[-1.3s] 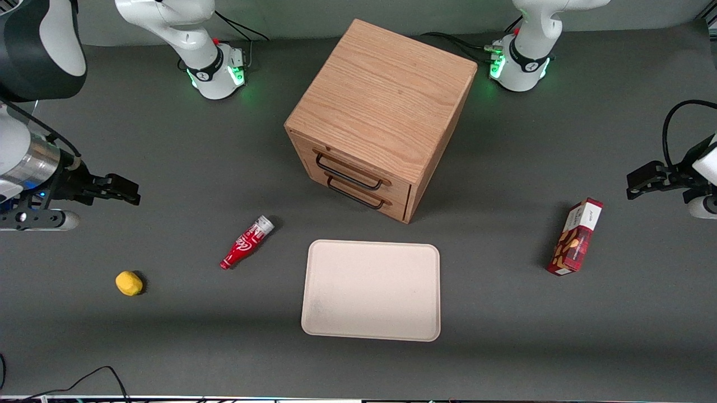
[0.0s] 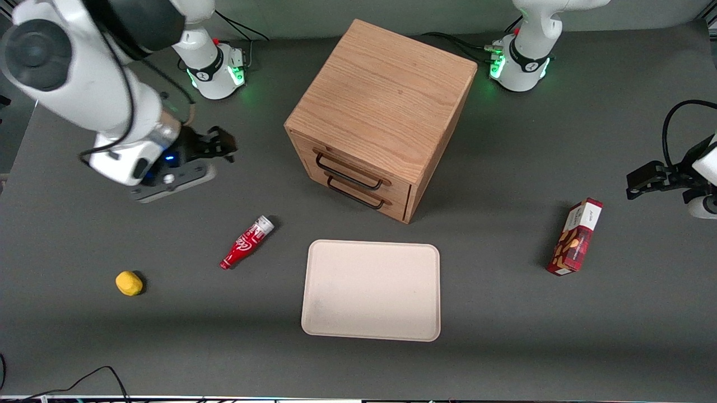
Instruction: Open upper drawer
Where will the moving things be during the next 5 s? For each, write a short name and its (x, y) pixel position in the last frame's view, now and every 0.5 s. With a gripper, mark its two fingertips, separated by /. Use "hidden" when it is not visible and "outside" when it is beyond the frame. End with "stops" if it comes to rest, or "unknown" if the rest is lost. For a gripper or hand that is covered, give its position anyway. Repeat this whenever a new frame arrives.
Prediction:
wooden upper drawer with black handle: (375, 121) (375, 121) (375, 121) (375, 121) (374, 125) (363, 147) (348, 174) (334, 198) (332, 202) (332, 203) (328, 209)
gripper: (189, 174)/(231, 159) (261, 181)/(292, 153) (313, 190)/(336, 159) (329, 205)/(344, 171) (342, 210)/(356, 178) (321, 239)/(335, 206) (301, 268)/(318, 235) (277, 295)/(298, 262) (270, 298)/(294, 267) (265, 262)/(296, 235) (185, 231)/(223, 210)

